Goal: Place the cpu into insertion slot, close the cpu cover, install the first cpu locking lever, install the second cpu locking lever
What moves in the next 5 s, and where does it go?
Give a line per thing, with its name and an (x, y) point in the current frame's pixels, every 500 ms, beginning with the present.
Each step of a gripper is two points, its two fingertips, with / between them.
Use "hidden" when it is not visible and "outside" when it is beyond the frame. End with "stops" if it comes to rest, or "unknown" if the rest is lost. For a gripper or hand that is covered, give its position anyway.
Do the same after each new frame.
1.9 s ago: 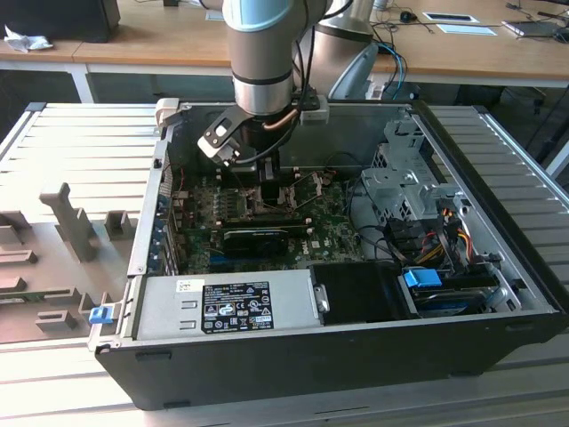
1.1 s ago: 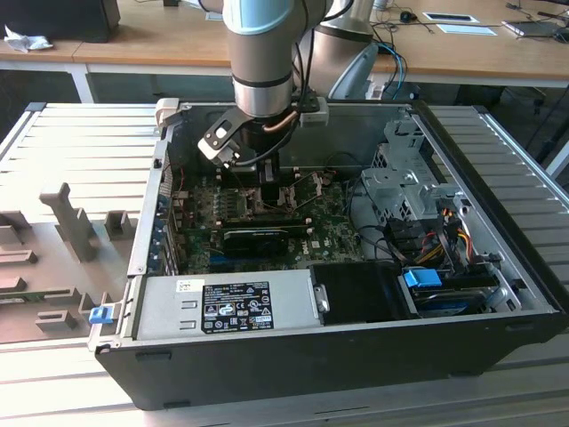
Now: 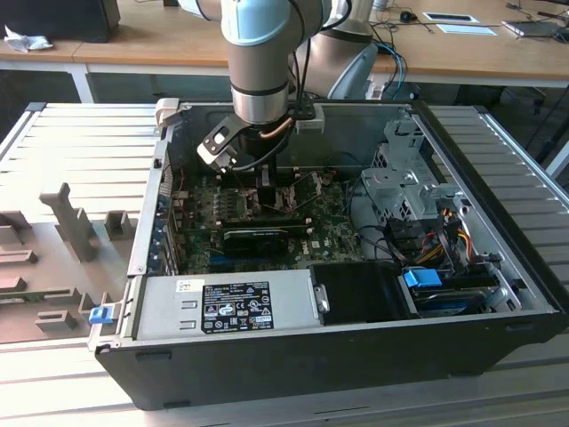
gripper: (271, 219)/(270, 200) (271, 219)/(270, 200) (271, 220)/(270, 199) (271, 219)/(270, 198) (271, 217)/(270, 196) (271, 214)/(270, 193) (271, 206)/(270, 201) (271, 201)/(271, 201) stops

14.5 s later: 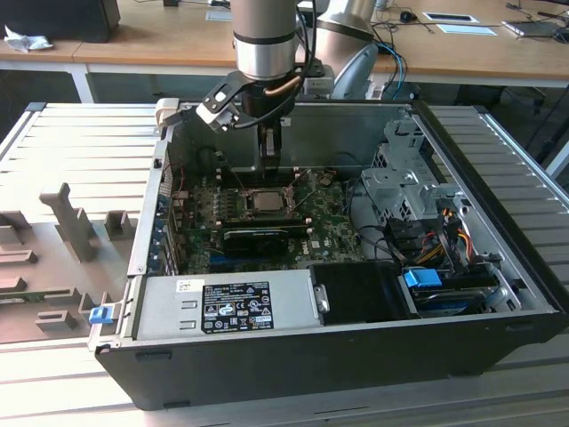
gripper: (274, 185)/(274, 185) (274, 184)/(274, 184) (274, 183)/(274, 183) (274, 182)/(274, 182) (274, 181)/(274, 180) (274, 177)/(274, 177) (286, 176)/(286, 176) (291, 176)/(291, 176) (297, 176)/(297, 176) (300, 176)/(300, 176) (305, 176)/(305, 175)

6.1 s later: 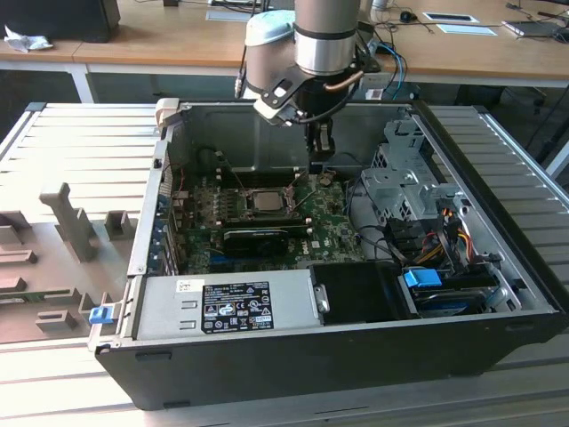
gripper: (319, 179)/(319, 179) (329, 182)/(329, 181) (329, 186)/(329, 186) (325, 187)/(325, 187) (323, 187)/(323, 187) (320, 187)/(320, 187) (314, 188)/(314, 187) stops

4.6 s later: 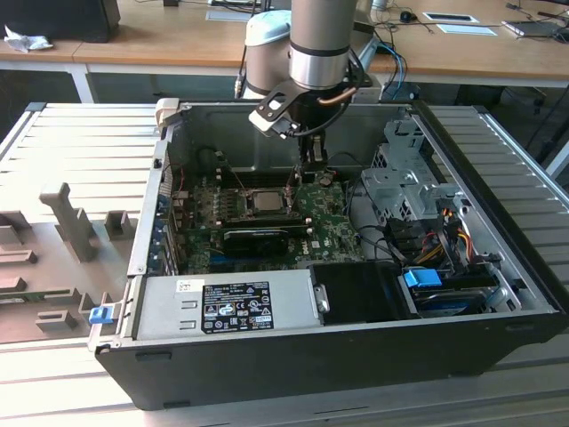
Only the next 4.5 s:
metal CPU socket cover: (294, 186) (294, 186) (293, 186) (293, 185) (292, 185) (291, 185) (291, 185) (290, 185) (285, 189) (271, 198)

